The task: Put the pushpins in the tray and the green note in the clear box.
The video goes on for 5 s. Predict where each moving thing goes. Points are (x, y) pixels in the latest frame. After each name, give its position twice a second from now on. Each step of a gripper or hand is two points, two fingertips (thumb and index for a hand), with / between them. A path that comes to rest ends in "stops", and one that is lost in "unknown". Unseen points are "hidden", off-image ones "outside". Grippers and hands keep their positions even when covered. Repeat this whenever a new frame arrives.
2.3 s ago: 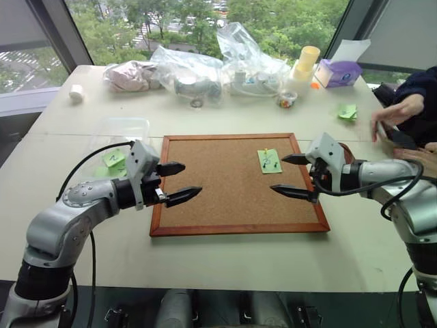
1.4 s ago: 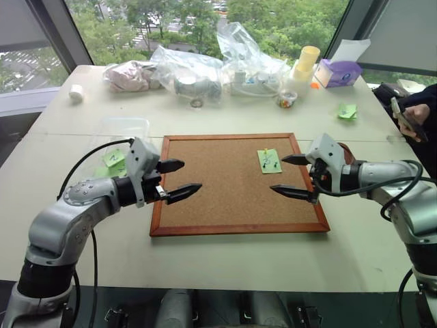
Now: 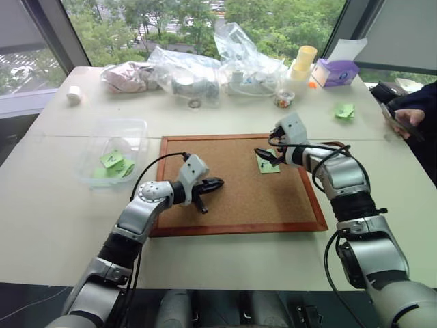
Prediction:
yellow pushpin: (264, 151) hidden hidden hidden (330, 152) hidden (332, 150) (332, 150) hidden hidden hidden
dark green pushpin: hidden hidden hidden (272, 166) (272, 166) (272, 166) (272, 166) (272, 167) (276, 160) (285, 145) (305, 152)
right gripper: (269, 141)/(254, 150) (278, 138)/(267, 144) (289, 132)/(284, 135) (315, 126)/(313, 128) (327, 147)/(325, 149) (333, 146)/(321, 147) (289, 153)/(271, 163) (275, 163)/(263, 170) (276, 157)/(270, 161) (284, 141)/(282, 143) (304, 148)/(302, 150)

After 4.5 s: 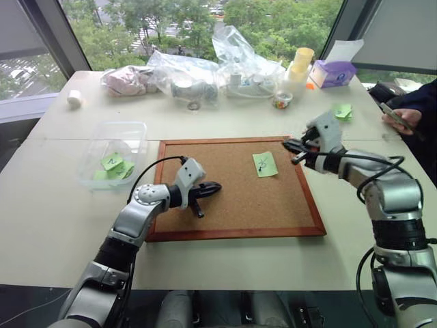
dark green pushpin: (285, 145) (305, 152) (324, 159) (334, 158) hidden (333, 149) (331, 149) hidden (335, 149) (339, 150) (339, 150)
black pushpin: (260, 169) (258, 169) (256, 170) (255, 170) (256, 170) (257, 170) (256, 170) (256, 154) (249, 158) (242, 172) (240, 175)
green note: (265, 164) (263, 165) (261, 165) (260, 165) (261, 165) (262, 165) (261, 165) (261, 147) (251, 150) (242, 162) (241, 165)
left gripper: (221, 184)/(222, 187) (219, 185)/(220, 187) (217, 186)/(218, 188) (215, 186)/(217, 188) (217, 185)/(218, 187) (218, 185)/(219, 187) (217, 186)/(218, 188) (216, 186)/(217, 188) (213, 178)/(222, 185) (218, 165)/(234, 172) (230, 159)/(236, 161)
right gripper: (284, 141)/(282, 143) (304, 148)/(302, 150) (324, 155)/(322, 157) (337, 152)/(329, 153) (322, 147)/(311, 148) (281, 156)/(272, 161) (257, 166)/(253, 170) (254, 152)/(252, 154) (247, 156)/(245, 159) (240, 170)/(238, 174) (237, 173)/(235, 176)
hand on the left: (393, 111)/(382, 118) (390, 112)/(380, 118) (386, 112)/(377, 118) (384, 112)/(376, 117) (387, 112)/(378, 118) (388, 112)/(379, 118) (386, 112)/(377, 118) (384, 111)/(376, 118) (388, 113)/(378, 118) (396, 115)/(386, 121) (396, 115)/(386, 121)

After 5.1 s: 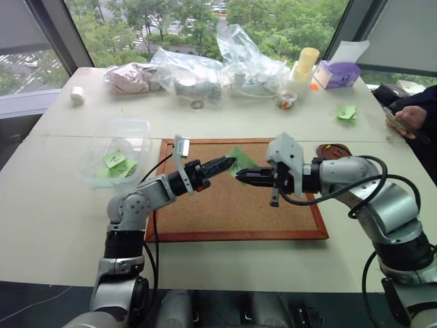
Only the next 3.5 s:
black pushpin: (239, 176) (260, 151) (322, 145) (329, 150) (331, 153) (330, 154) (330, 154) hidden
green note: (241, 165) (223, 168) (223, 165) (222, 164) (221, 163) (201, 151) (151, 120) (123, 150)
left gripper: (233, 158)/(236, 159) (218, 161)/(221, 162) (218, 158)/(221, 159) (217, 156)/(219, 158) (216, 156)/(218, 157) (195, 143)/(197, 145) (145, 112)/(148, 114) (116, 131)/(121, 132)
right gripper: (236, 174)/(235, 177) (257, 149)/(256, 152) (321, 142)/(318, 144) (329, 147)/(326, 149) (334, 145)/(325, 147) (315, 145)/(301, 148) (262, 154)/(253, 167) (249, 156)/(241, 172)

